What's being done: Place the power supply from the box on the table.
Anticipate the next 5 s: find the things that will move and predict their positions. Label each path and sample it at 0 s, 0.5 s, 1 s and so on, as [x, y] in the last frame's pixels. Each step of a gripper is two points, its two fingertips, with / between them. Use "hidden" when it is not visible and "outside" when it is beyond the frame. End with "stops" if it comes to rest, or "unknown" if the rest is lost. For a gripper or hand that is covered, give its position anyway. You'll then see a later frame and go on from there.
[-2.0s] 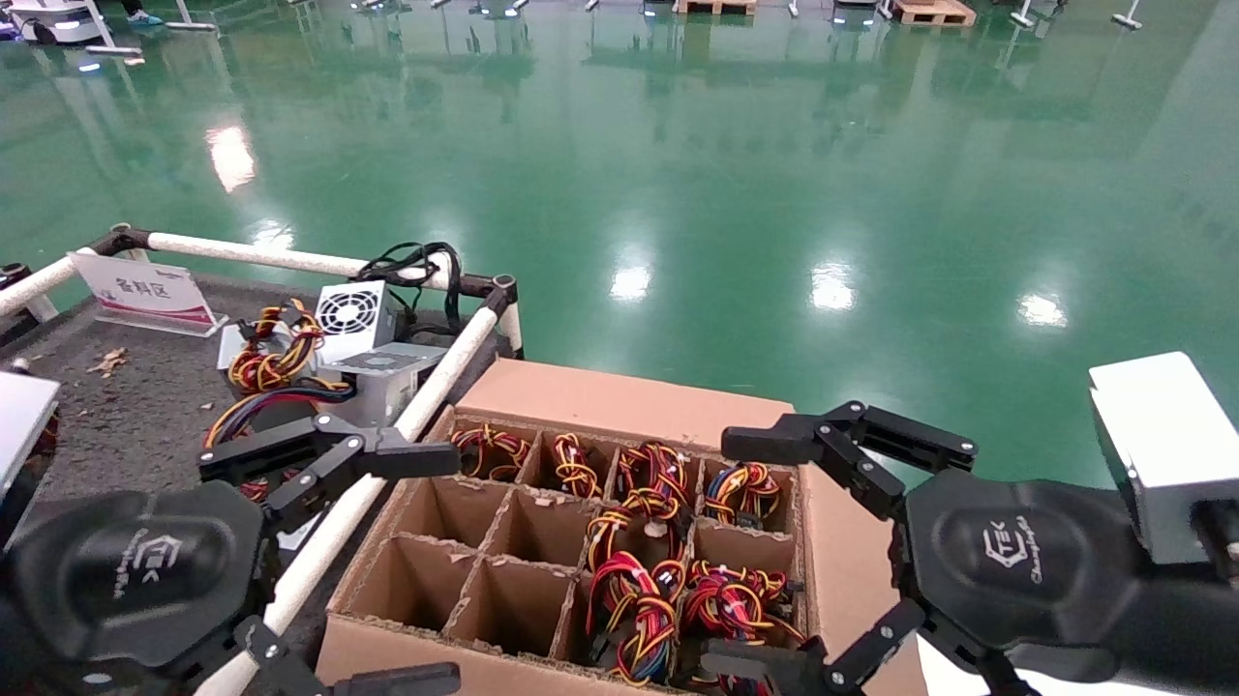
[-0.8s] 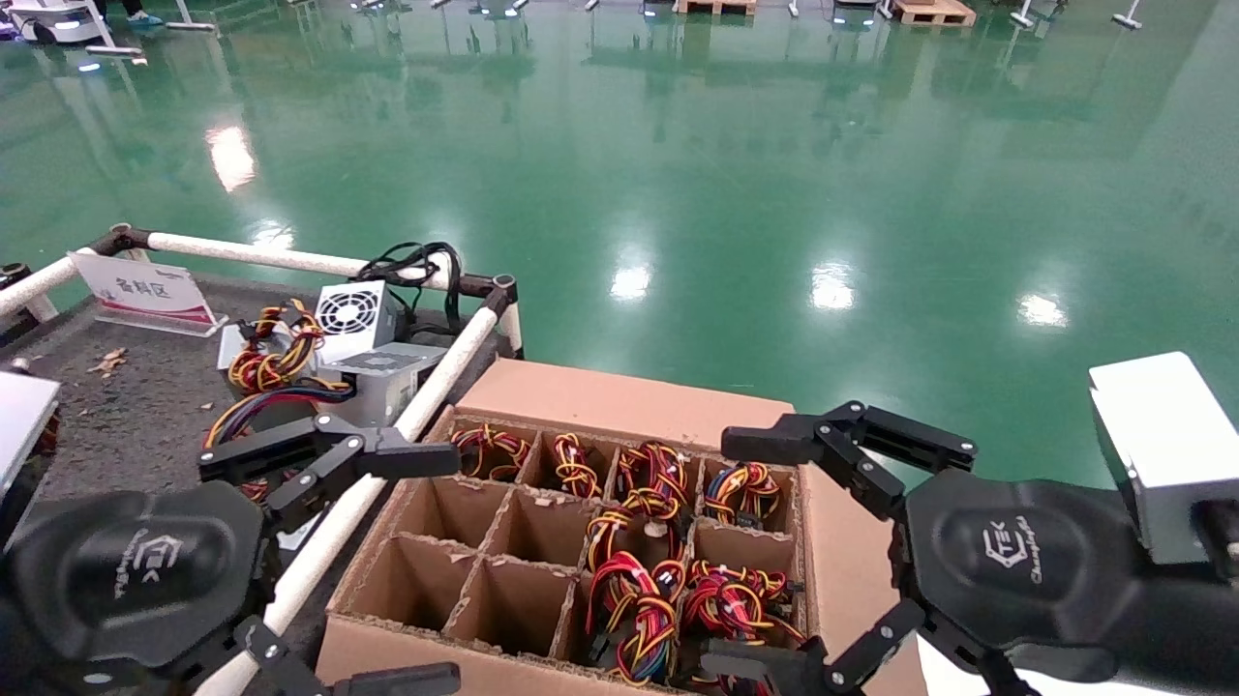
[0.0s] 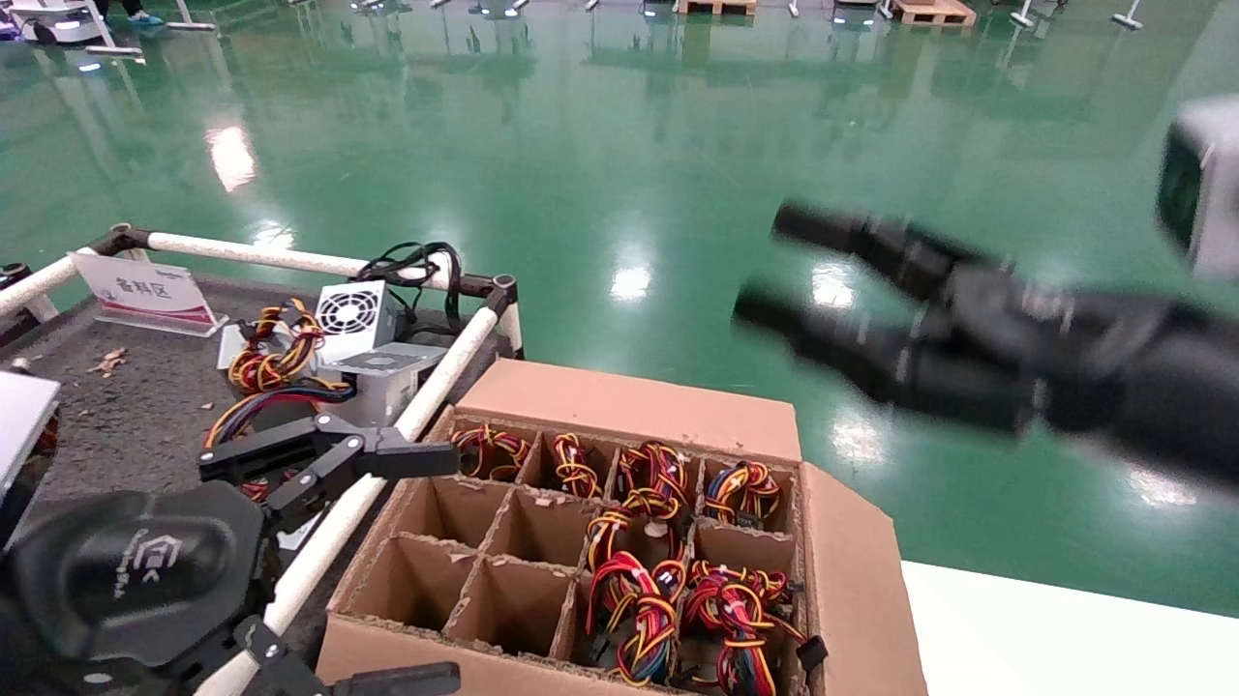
left gripper: [459, 458]/[459, 677] [461, 458]/[461, 677] [509, 472]/[509, 688] [581, 497]/[565, 694] [583, 493]/[552, 663] [591, 483]/[589, 630] [597, 486]/[601, 630] [611, 486]/[608, 627] [618, 482]/[610, 619] [618, 477]/[610, 609] [623, 479]/[612, 608]
right gripper: [778, 218]/[738, 305] [861, 14]/[848, 33] [883, 0]/[871, 6] [889, 0]/[877, 6] [885, 0]/[873, 6] [877, 0]/[865, 8] [881, 0]/[869, 16] stops

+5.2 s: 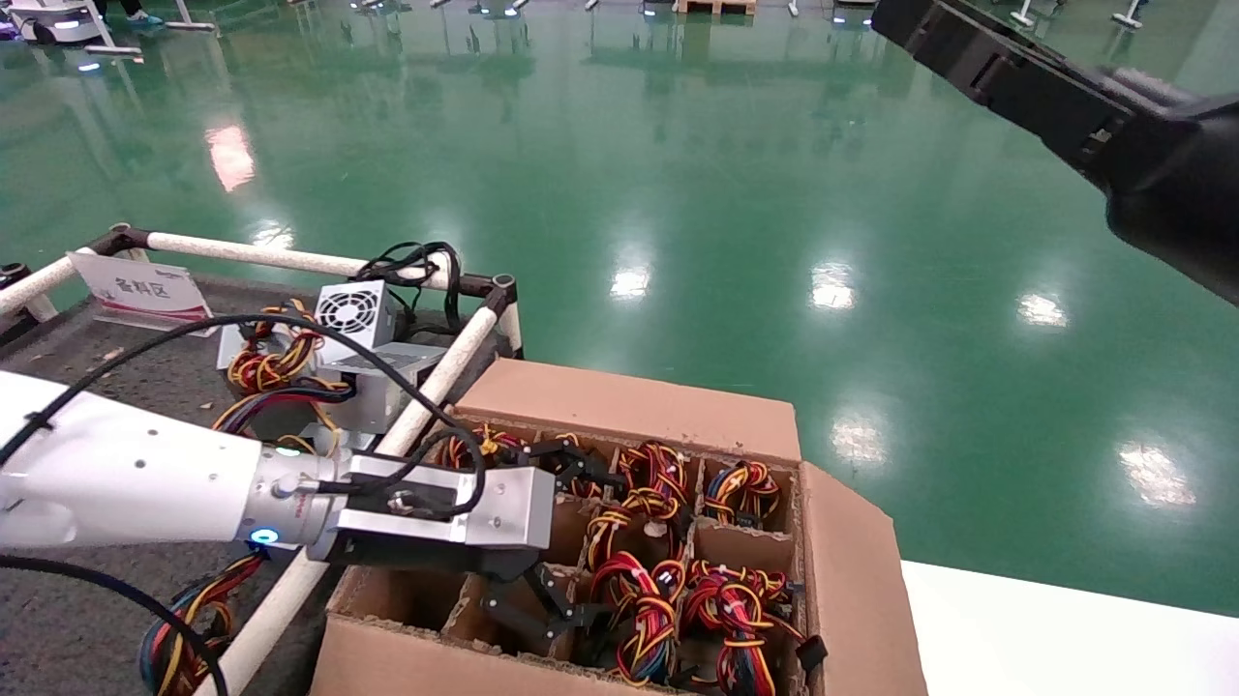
grey power supply with coloured cables: [633, 626] [633, 626] [636, 624] [640, 621] [643, 618] [642, 612] [645, 580] [668, 515] [690, 450] [630, 373] [548, 294]
left gripper: [625, 481]/[614, 609] [635, 485]/[618, 611] [645, 505]/[630, 593] [654, 524]/[642, 575] [661, 539]/[652, 561] [659, 522]/[652, 543] [667, 423]/[661, 444] [682, 287]/[678, 312] [698, 151]/[694, 181] [616, 78]/[613, 107] [509, 21]/[509, 46]

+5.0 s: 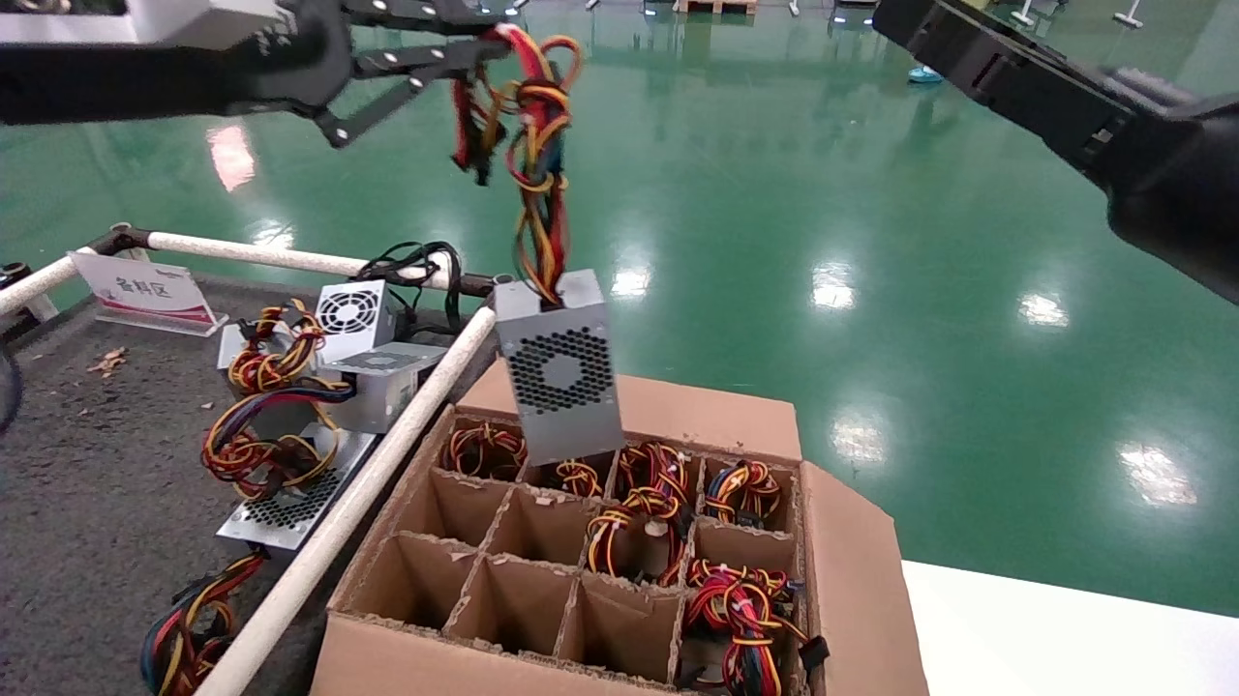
grey power supply with coloured cables: [548, 294] [430, 265] [359, 217] [289, 170] [205, 151] [120, 181] [104, 236] [98, 268] [110, 292] [135, 315] [158, 338]
left gripper: [509, 21]/[509, 46] [364, 0]/[368, 15] outside outside outside outside outside outside outside outside [69, 149]/[76, 165]

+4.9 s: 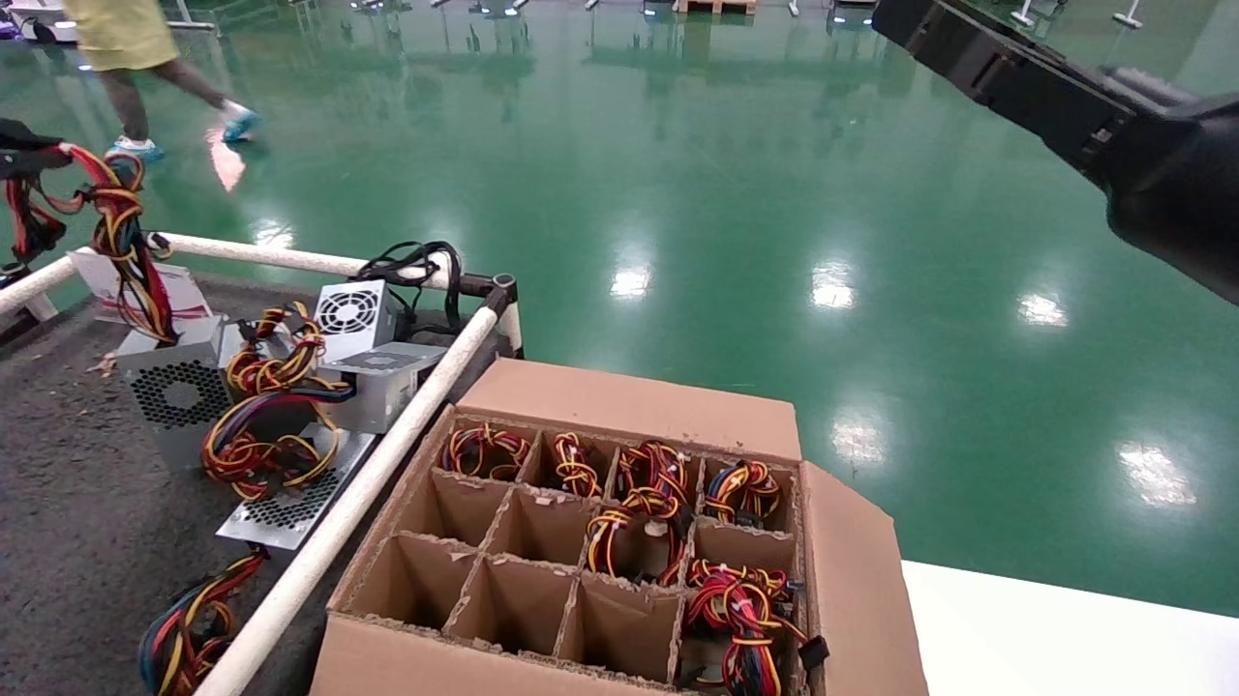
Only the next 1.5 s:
grey power supply with coloured cables: [155, 333] [170, 360] [174, 365] [176, 369]
left gripper: [64, 141]/[72, 157] [89, 180]/[95, 197] [110, 195]/[118, 211] [122, 195]/[132, 224]

